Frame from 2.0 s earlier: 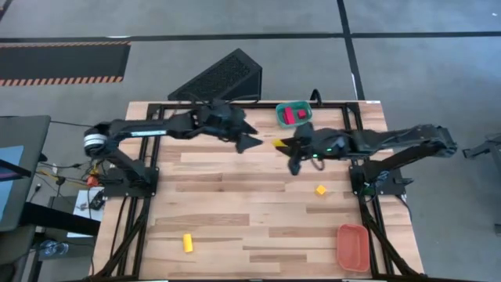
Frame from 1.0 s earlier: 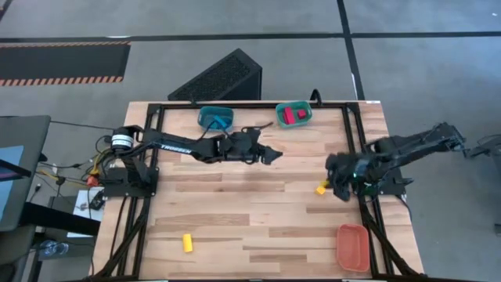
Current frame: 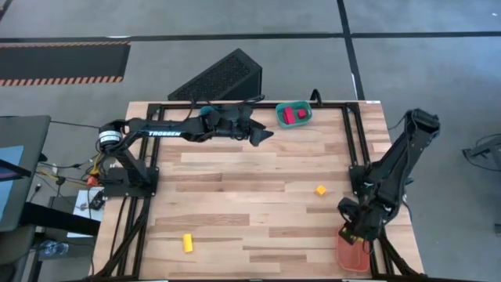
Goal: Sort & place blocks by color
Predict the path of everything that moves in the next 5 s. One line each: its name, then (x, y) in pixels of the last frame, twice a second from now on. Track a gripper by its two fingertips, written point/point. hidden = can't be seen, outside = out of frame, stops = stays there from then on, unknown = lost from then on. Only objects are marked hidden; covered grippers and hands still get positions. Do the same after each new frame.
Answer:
yellow rectangular block: (349, 234) (346, 240) stops
yellow cylinder: (188, 243) (188, 243) (188, 243) (188, 243) (188, 243) (188, 243) (188, 243) (187, 244) (185, 245) (180, 249) (175, 252)
robot's left gripper: (266, 127)/(273, 132) (262, 111)/(267, 115) (235, 107)/(244, 113) (217, 139)/(227, 150) (195, 170)/(203, 184) (188, 189)/(194, 204) (189, 180)/(198, 192) (182, 209)/(193, 216) (181, 240)/(192, 248) (176, 239)/(185, 250) (182, 237)/(191, 249)
robot's right gripper: (348, 235)/(351, 232) (345, 239)/(348, 234) (339, 242)/(345, 236) (329, 232)/(334, 228) (298, 222)/(300, 221) (261, 227)/(262, 225) (234, 228)/(235, 227) (232, 212)/(233, 210) (228, 214)/(229, 212) (230, 224)/(231, 223) (231, 228)/(232, 226)

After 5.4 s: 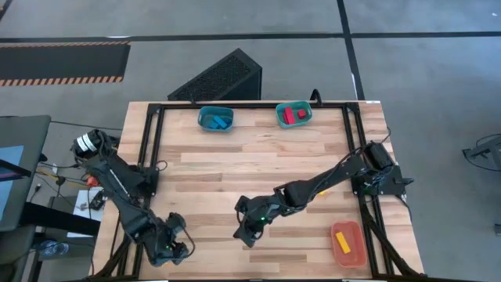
yellow cylinder: (171, 255) (164, 251) (170, 251) (172, 248) (204, 240) (242, 229) (262, 208) (268, 167) (283, 136) (288, 115) (289, 114)
robot's left gripper: (175, 242)/(185, 253) (157, 249)/(168, 259) (160, 249)/(171, 258) (172, 246)/(176, 250) (198, 245)/(201, 248) (243, 234)/(245, 239) (264, 203)/(264, 210) (270, 169)/(268, 174) (285, 131)/(285, 137) (289, 112)/(291, 119) (293, 112)/(293, 119)
robot's right gripper: (234, 238)/(235, 236) (233, 238)/(233, 236) (234, 247)/(235, 245) (239, 250)/(240, 248) (272, 225)/(273, 223) (271, 237)/(274, 231) (281, 198)/(286, 189) (295, 162)/(298, 153) (284, 137)/(290, 126) (314, 120)/(319, 111) (297, 121)/(301, 107)

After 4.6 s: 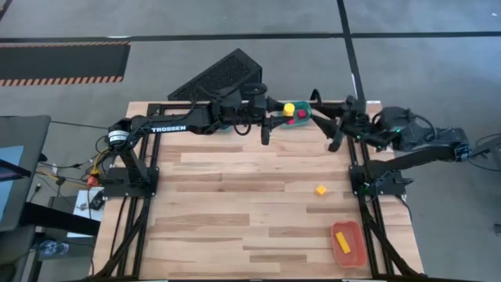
yellow cylinder: (289, 110) (289, 114) (287, 123) (287, 124) (292, 125) (297, 125) (303, 126) (320, 161) hidden hidden (342, 235)
robot's left gripper: (290, 108)/(292, 115) (293, 112)/(293, 120) (293, 120)/(293, 128) (293, 122)/(292, 129) (289, 123)/(290, 130) (288, 121)/(289, 129) (273, 114)/(278, 122) (271, 112)/(277, 120) (279, 119)/(284, 127) (283, 121)/(288, 129) (283, 110)/(289, 116)
robot's right gripper: (311, 116)/(315, 107) (292, 123)/(296, 108) (285, 127)/(289, 113) (285, 127)/(287, 120) (277, 132)/(280, 118) (277, 124)/(280, 118) (294, 129)/(296, 123) (311, 162)/(313, 158) (334, 207)/(336, 203) (344, 238)/(345, 232) (334, 228)/(337, 219)

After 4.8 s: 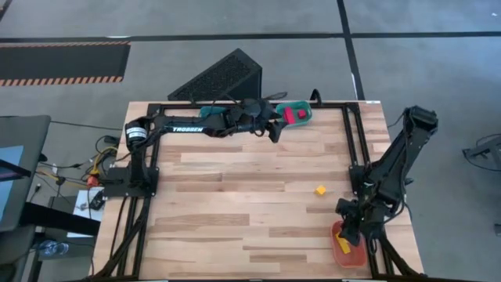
yellow cube: (321, 190) (321, 190) (321, 190) hidden hidden hidden hidden (301, 142) (302, 136) (310, 150) (327, 188)
robot's left gripper: (281, 116)/(287, 122) (286, 109)/(290, 115) (283, 117)/(288, 125) (282, 117)/(287, 125) (280, 118)/(285, 126) (288, 105)/(292, 114) (299, 122)/(298, 133) (304, 111)/(307, 125) (302, 109)/(307, 128) (273, 73)/(283, 84) (256, 75)/(266, 83)
robot's right gripper: (339, 239)/(342, 229) (323, 201)/(327, 192) (321, 187)/(328, 177) (317, 192)/(325, 182) (318, 192)/(323, 186) (309, 181)/(312, 178) (302, 153)/(303, 149) (300, 145)/(300, 141) (301, 135)/(301, 132) (306, 149)/(308, 147) (325, 189)/(327, 186)

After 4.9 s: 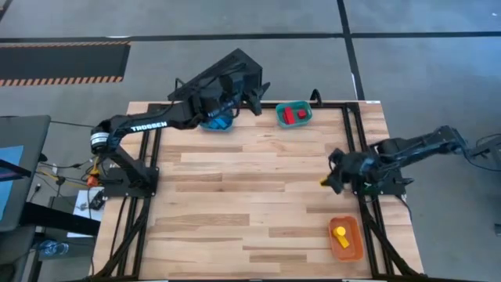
yellow cylinder: (340, 232) (339, 232) (339, 232) (340, 237) (341, 242) (341, 242) (341, 246) (342, 249) stops
yellow cube: (324, 182) (337, 212) (348, 237) (345, 233) (342, 228) (346, 229) (341, 230) (337, 232) stops
robot's left gripper: (258, 72)/(268, 81) (258, 82)/(267, 91) (255, 94)/(264, 102) (250, 91)/(260, 99) (250, 86)/(260, 93) (246, 78)/(256, 86) (246, 85)/(256, 92) (247, 77)/(256, 84) (249, 83)/(250, 84) (240, 88)/(240, 88) (239, 97)/(239, 97)
robot's right gripper: (320, 182)/(322, 179) (339, 213)/(342, 210) (347, 237)/(350, 233) (346, 236)/(348, 232) (340, 232)/(342, 228) (353, 237)/(355, 231) (348, 236)/(351, 227) (334, 216)/(334, 208) (313, 175)/(313, 172) (285, 155)/(285, 155) (309, 138)/(308, 138)

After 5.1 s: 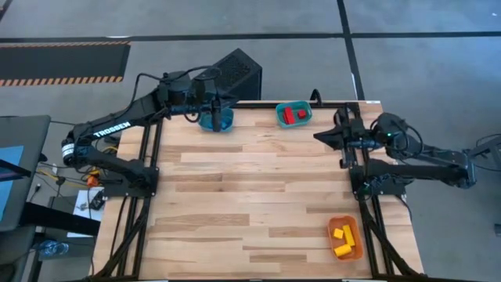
robot's left gripper: (238, 98)/(238, 98) (229, 110)/(229, 110) (201, 114)/(201, 114) (208, 133)/(208, 133) (199, 141)/(199, 141) (193, 142)/(193, 142) (200, 151)/(200, 151) (200, 148)/(200, 148) (201, 152)/(201, 152) (196, 153)/(196, 153) (195, 158)/(195, 158)
robot's right gripper: (313, 137)/(313, 137) (314, 136)/(314, 136) (312, 133)/(312, 133) (315, 145)/(315, 144) (325, 149)/(325, 149) (324, 152)/(324, 152) (320, 153)/(320, 153) (318, 154)/(318, 154) (318, 156)/(318, 156) (316, 157)/(316, 157) (315, 162)/(315, 161)

